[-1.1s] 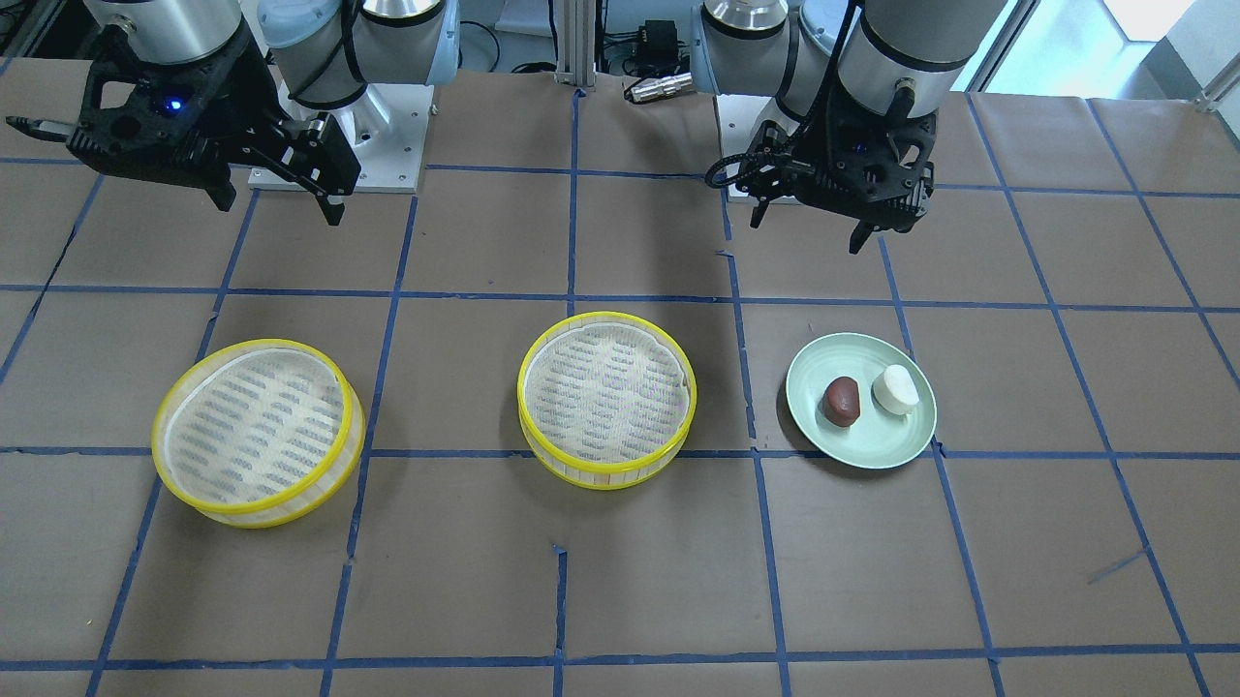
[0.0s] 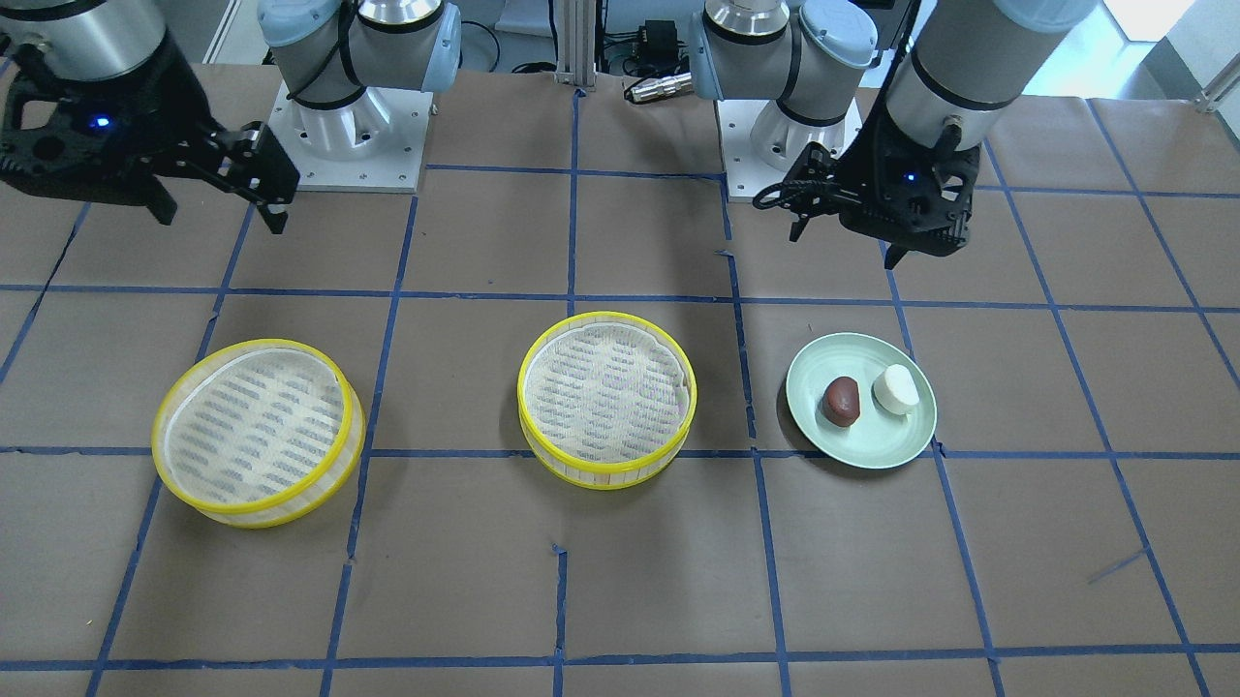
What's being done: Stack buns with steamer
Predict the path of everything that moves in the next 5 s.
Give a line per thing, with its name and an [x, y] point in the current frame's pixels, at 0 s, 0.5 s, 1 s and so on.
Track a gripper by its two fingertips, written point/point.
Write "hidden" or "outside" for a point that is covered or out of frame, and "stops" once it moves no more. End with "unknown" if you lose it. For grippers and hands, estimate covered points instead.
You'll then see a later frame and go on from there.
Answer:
yellow-rimmed steamer tray: [258, 432] [258, 432] [258, 432] [258, 432] [260, 424] [267, 413] [282, 401] [347, 393] [425, 385] [503, 377] [568, 374]
white bun: [895, 389] [895, 389] hidden hidden hidden hidden hidden hidden hidden [663, 404] [668, 399]
robot's left gripper: [880, 264]/[794, 240] [951, 314]/[875, 301] [954, 387]/[885, 382] [925, 404]/[869, 402] [909, 398]/[899, 399] [906, 367]/[897, 368] [737, 374]/[728, 376] [632, 384]/[618, 386] [656, 372]/[592, 380] [749, 396]/[675, 400] [844, 389]/[775, 388]
robot's right gripper: [280, 227]/[179, 218] [188, 264]/[98, 264] [177, 347]/[108, 351] [188, 405]/[131, 409] [187, 415]/[156, 417] [171, 416]/[165, 417] [177, 401]/[170, 401] [285, 387]/[279, 388] [362, 376]/[355, 376] [419, 361]/[412, 361] [471, 353]/[464, 353]

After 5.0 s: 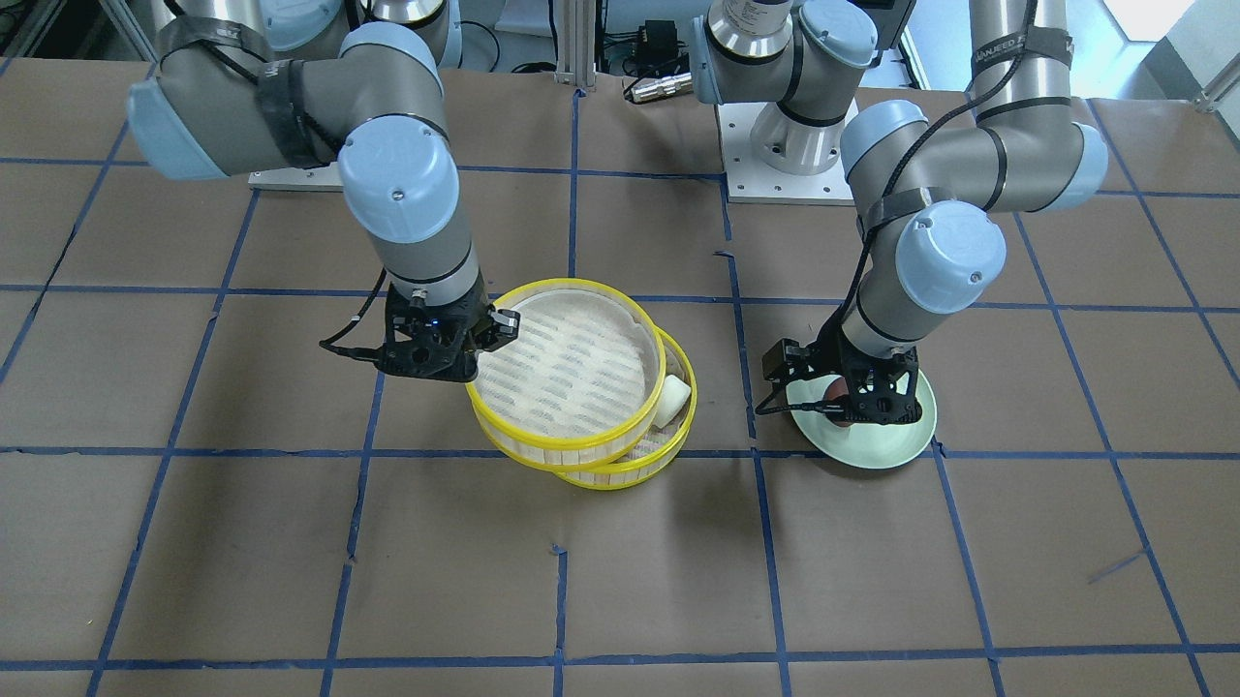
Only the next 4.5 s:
yellow-rimmed steamer tray: [568, 374] [581, 374] [595, 374] [608, 374] stops
brown bun: [841, 401] [847, 404] [854, 407] [858, 410] [778, 402] [698, 395] [623, 387] [640, 380] [657, 373] [668, 368]
robot's left gripper: [844, 389]/[775, 388] [873, 390]/[806, 390] [864, 401]/[819, 402] [870, 410]/[861, 411] [812, 370]/[803, 370] [652, 343]/[644, 343] [631, 374]/[599, 377] [718, 371]/[638, 373] [918, 262]/[826, 256] [945, 175]/[852, 170]
robot's right gripper: [471, 353]/[464, 353] [511, 355]/[505, 354] [519, 356]/[512, 355] [526, 355]/[513, 354] [518, 364]/[455, 355] [402, 287]/[306, 281] [364, 228]/[262, 226] [359, 218]/[255, 216] stops

